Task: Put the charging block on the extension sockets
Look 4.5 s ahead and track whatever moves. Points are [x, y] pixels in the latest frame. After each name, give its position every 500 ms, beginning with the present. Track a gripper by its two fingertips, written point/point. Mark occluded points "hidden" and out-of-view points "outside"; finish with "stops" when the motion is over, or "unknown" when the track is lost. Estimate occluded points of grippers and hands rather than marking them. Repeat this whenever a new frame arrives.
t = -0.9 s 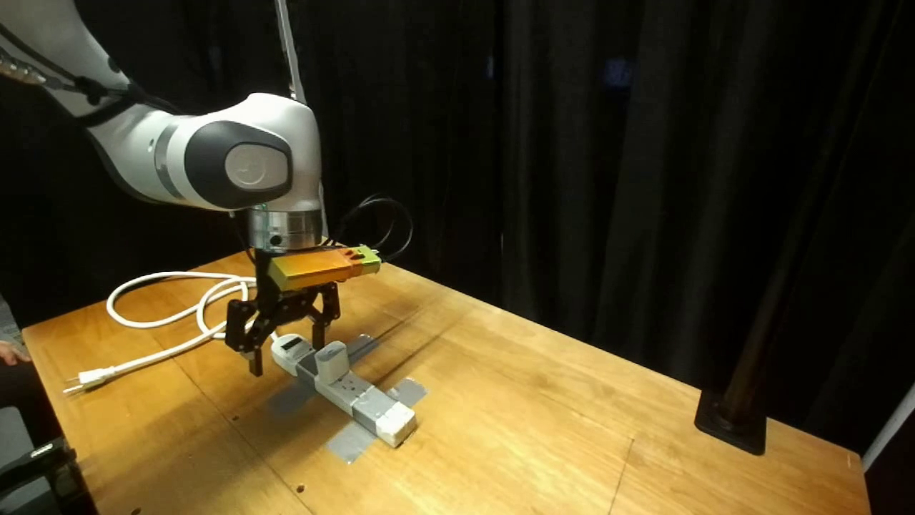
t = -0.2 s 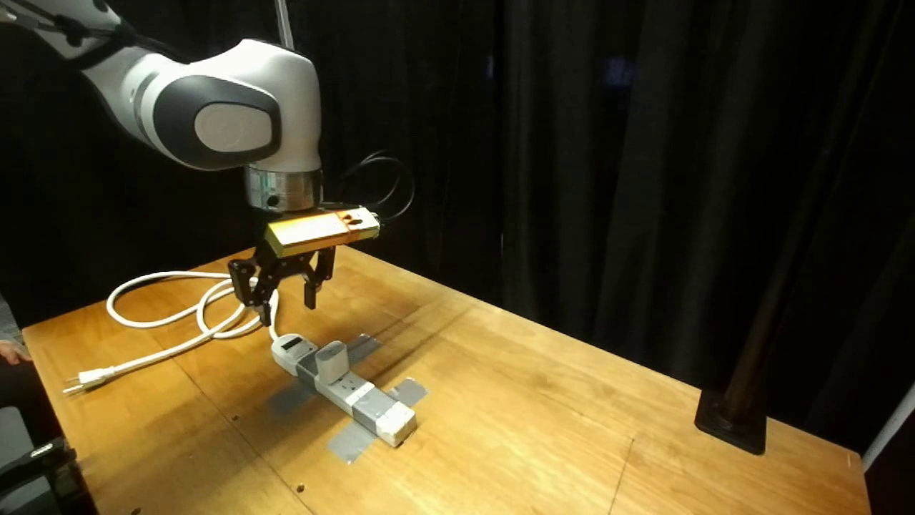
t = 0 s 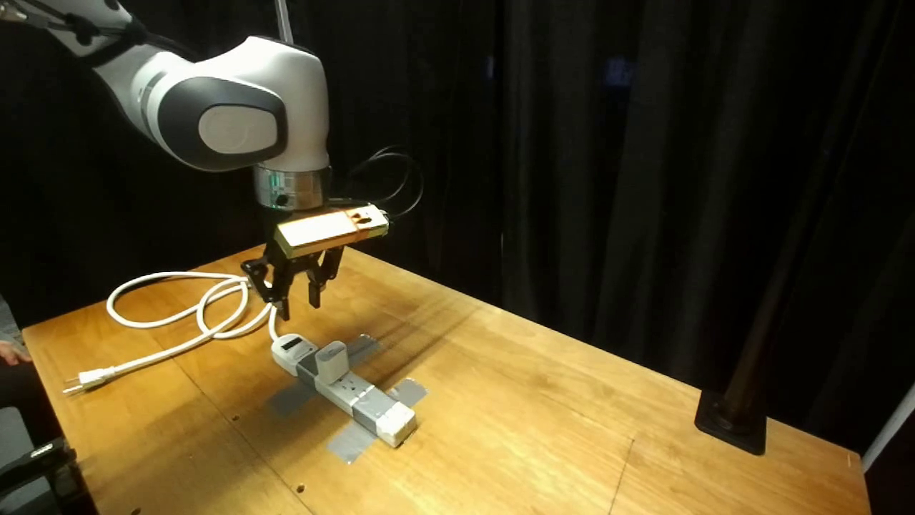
gripper: [314, 306]/[285, 318] [347, 329]/[345, 330] [343, 358]/[339, 360] [331, 353]/[327, 354] [331, 353]/[327, 356] [328, 356]/[324, 358] [323, 356]/[320, 358] [317, 355]/[313, 357] [315, 359]/[306, 363] [322, 342]/[285, 358]

